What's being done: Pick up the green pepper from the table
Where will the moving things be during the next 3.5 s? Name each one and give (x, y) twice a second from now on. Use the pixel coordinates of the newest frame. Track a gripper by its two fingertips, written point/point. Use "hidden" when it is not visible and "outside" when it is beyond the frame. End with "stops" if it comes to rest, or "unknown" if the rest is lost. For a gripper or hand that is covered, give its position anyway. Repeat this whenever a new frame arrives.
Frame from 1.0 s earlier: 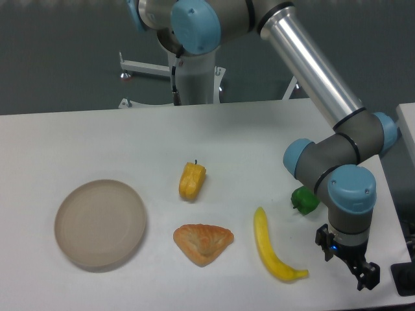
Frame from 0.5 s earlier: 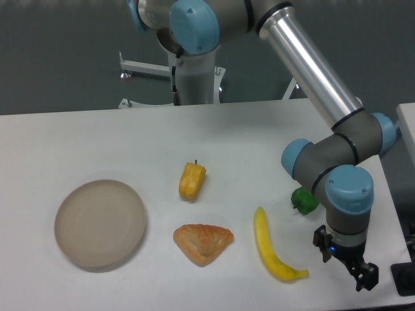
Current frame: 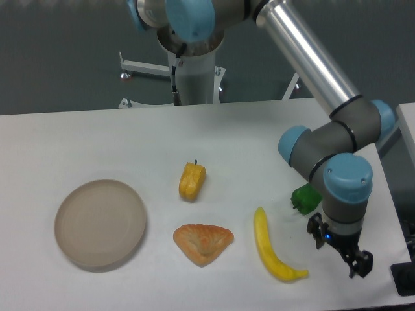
gripper: (353, 276)/(322, 249) (352, 228)/(322, 204) (344, 201)/(316, 178) (338, 199)/(310, 177) (329, 198)/(303, 176) (325, 198)/(298, 177) (316, 194)/(305, 185) (316, 193)/(307, 185)

